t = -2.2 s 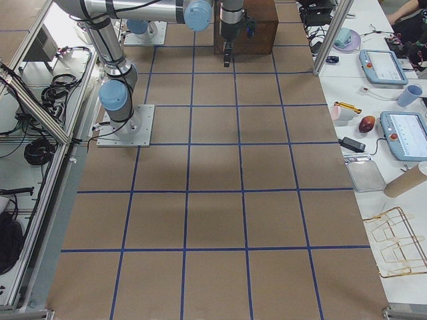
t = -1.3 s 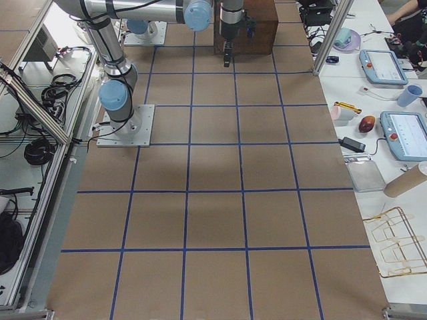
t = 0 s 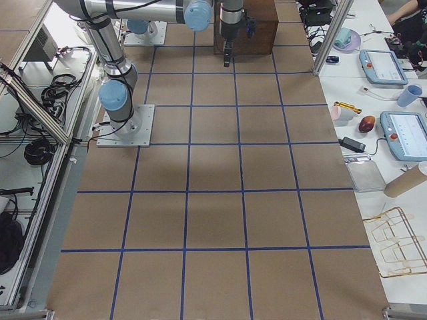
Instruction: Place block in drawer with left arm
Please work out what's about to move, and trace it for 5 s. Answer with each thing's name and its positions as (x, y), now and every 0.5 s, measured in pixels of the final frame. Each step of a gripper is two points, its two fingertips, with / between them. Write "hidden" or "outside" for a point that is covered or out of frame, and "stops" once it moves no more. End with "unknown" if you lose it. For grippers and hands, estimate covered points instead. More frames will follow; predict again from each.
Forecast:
robot's left gripper: outside outside outside outside outside outside (236, 4)/(236, 4) stops

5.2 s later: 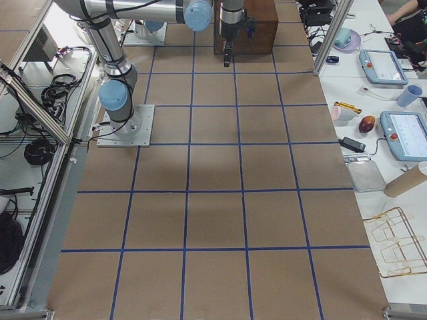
robot's left gripper: (234, 4)/(235, 4) (234, 3)/(234, 3) (233, 1)/(233, 2) outside outside outside outside outside outside outside outside

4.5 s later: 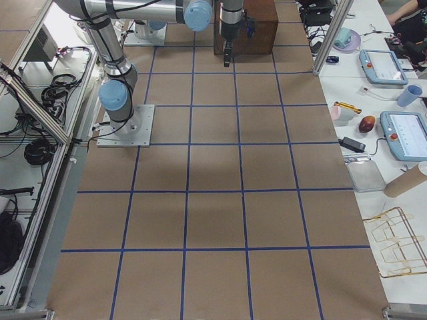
robot's left gripper: outside outside outside/(232, 1) outside/(231, 2) outside outside outside outside outside outside/(235, 2) outside/(236, 4)

